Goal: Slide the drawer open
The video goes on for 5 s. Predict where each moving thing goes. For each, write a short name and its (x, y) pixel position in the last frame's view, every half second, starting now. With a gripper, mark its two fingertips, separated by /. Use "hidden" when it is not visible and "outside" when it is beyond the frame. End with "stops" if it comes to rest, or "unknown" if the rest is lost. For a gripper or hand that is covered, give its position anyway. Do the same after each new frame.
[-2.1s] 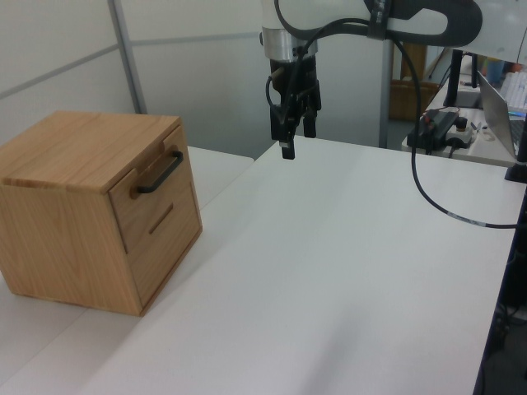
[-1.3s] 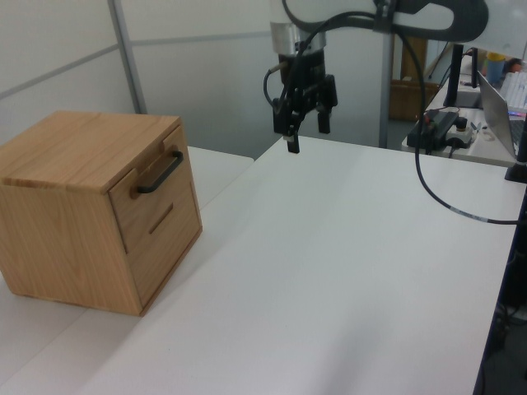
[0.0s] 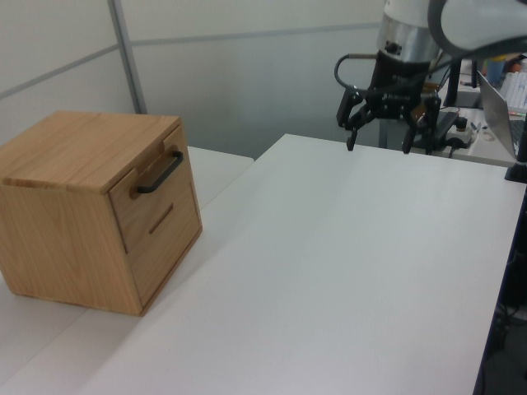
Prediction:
wooden drawer with black handle: (109, 184) (109, 184) (109, 184) (109, 184) (109, 184) (109, 184) (109, 184) (109, 184) (109, 184) (120, 185) (136, 187)
gripper: (402, 152)/(351, 149) (369, 175)/(324, 156) (301, 182)/(268, 152) (235, 167)/(208, 136) (188, 188)/(159, 159) (167, 191)/(146, 171) (170, 181)/(153, 164) (170, 184)/(159, 174) (167, 181)/(161, 176) (176, 181)/(169, 176) (198, 180)/(190, 177)

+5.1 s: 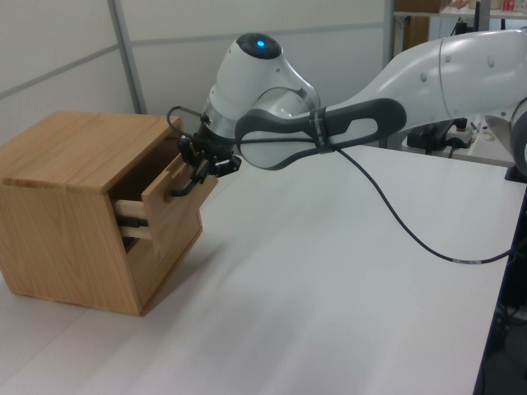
wooden drawer with black handle: (138, 187) (171, 191) (210, 195) stops
gripper: (202, 180)/(194, 177) (243, 184)/(235, 182) (286, 185)/(278, 184) (287, 172)/(280, 171) (322, 144)/(293, 151) (353, 127)/(325, 149) (328, 130)/(308, 156) (306, 136)/(285, 159) (306, 136)/(285, 158) (313, 136)/(293, 159) (312, 136)/(292, 158)

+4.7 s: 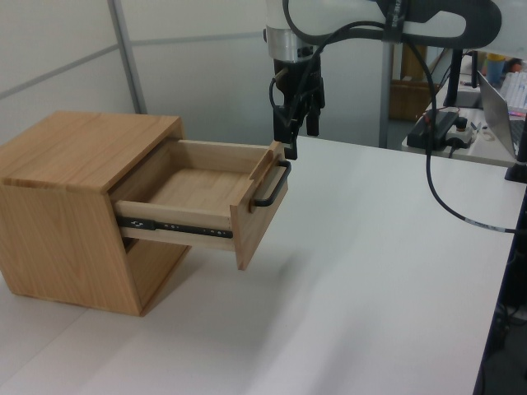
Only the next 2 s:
gripper: (312, 136)/(292, 158) (313, 136)/(292, 158) (315, 137)/(294, 159) (325, 132)/(303, 154) (332, 128)/(309, 148)

